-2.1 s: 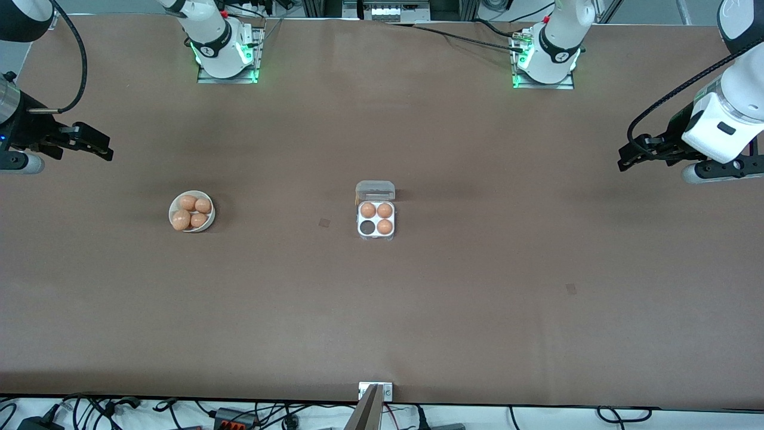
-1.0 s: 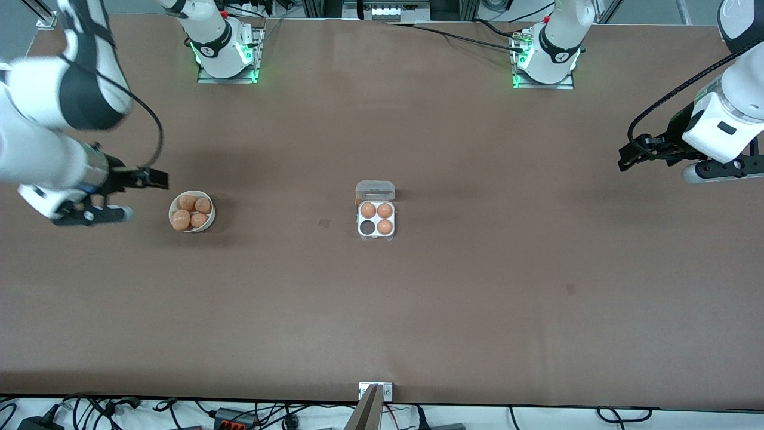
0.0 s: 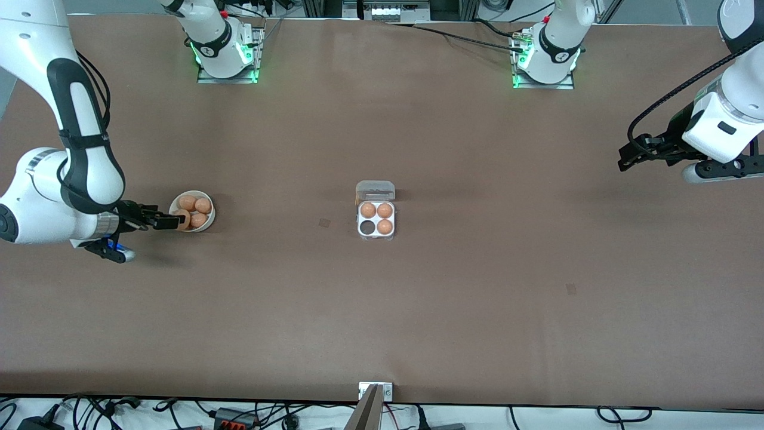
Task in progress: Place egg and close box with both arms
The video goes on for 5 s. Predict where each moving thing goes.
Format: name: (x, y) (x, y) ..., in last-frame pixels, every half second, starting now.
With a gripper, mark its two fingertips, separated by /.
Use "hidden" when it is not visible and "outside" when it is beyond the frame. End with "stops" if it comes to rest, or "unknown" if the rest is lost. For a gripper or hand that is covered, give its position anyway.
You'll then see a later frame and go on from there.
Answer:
brown egg: (180, 220) (180, 220) (180, 220) (180, 219) (179, 217) (181, 221) (240, 241) (317, 246) (346, 240) (363, 230) (367, 227)
robot's right gripper: (156, 209)/(182, 218) (164, 215)/(186, 226) (165, 217)/(185, 227) (168, 215)/(186, 225) (173, 217)/(185, 223) (163, 222)/(175, 226) (232, 240)/(248, 236) (308, 252)/(324, 245) (349, 243)/(365, 237) (353, 236)/(368, 231) (358, 231)/(373, 227)

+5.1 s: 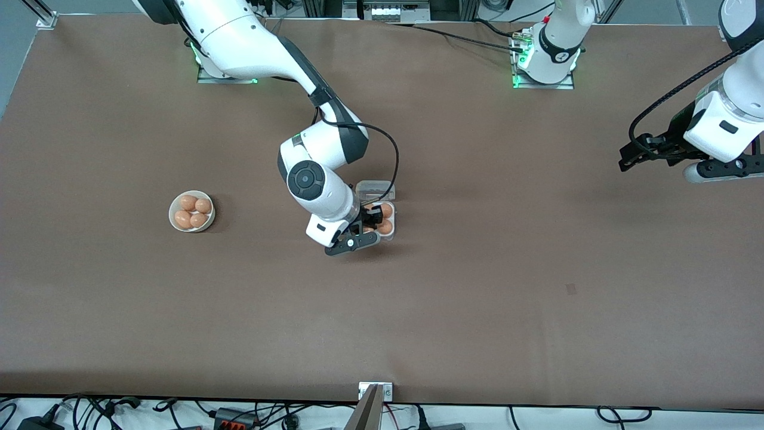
robot's right gripper: (357, 231)/(373, 227) (358, 233)/(373, 229) (359, 234)/(374, 230) (357, 236)/(372, 232) (353, 233)/(382, 226) (334, 240)/(367, 234) (252, 233)/(291, 232) (191, 228)/(232, 233) (133, 234)/(172, 244) (81, 218)/(124, 227) (45, 207)/(92, 211)

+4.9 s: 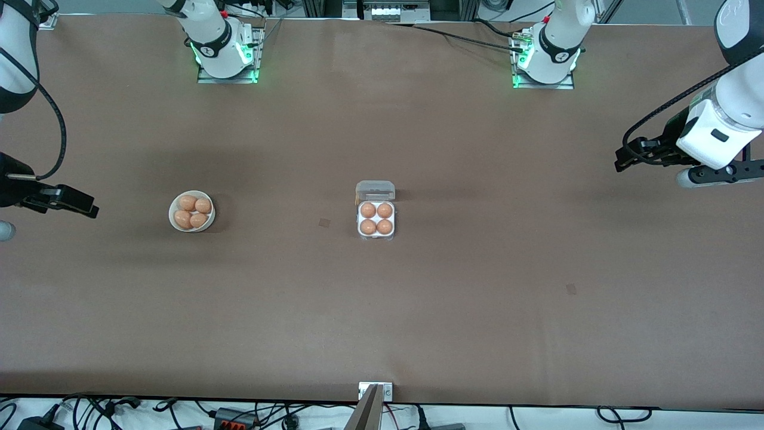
robot's left gripper: (618, 168)/(661, 163) (623, 169)/(654, 165) (632, 165)/(647, 163) (621, 153)/(622, 153) (569, 148)/(570, 148) (487, 152)/(487, 152) (421, 169)/(421, 169) (389, 173)/(389, 173) (383, 166)/(384, 166) (385, 172)/(385, 172) (382, 194)/(383, 194)
robot's right gripper: (48, 208)/(93, 213) (54, 189)/(102, 192) (62, 172)/(109, 172) (58, 173)/(106, 172) (56, 173)/(104, 172) (45, 171)/(93, 172) stops

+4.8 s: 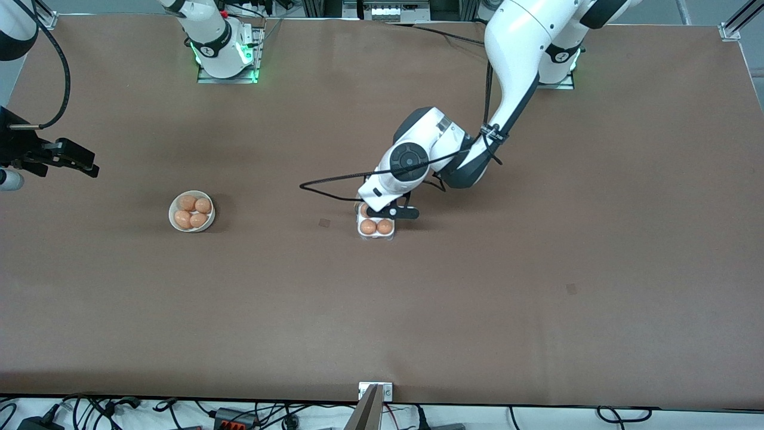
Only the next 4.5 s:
robot's left gripper: (384, 186)/(384, 186) (382, 201)/(382, 201) (418, 196)/(419, 196) (496, 183)/(496, 183) (551, 169)/(551, 169) (581, 167)/(586, 167) (593, 171)/(622, 169) (604, 173)/(647, 168) (631, 176)/(678, 168) (624, 172)/(671, 166)
robot's right gripper: (47, 172)/(94, 173) (47, 172)/(95, 173) (47, 172)/(94, 173) (45, 170)/(93, 171) (46, 162)/(93, 163) (46, 158)/(93, 159) stops

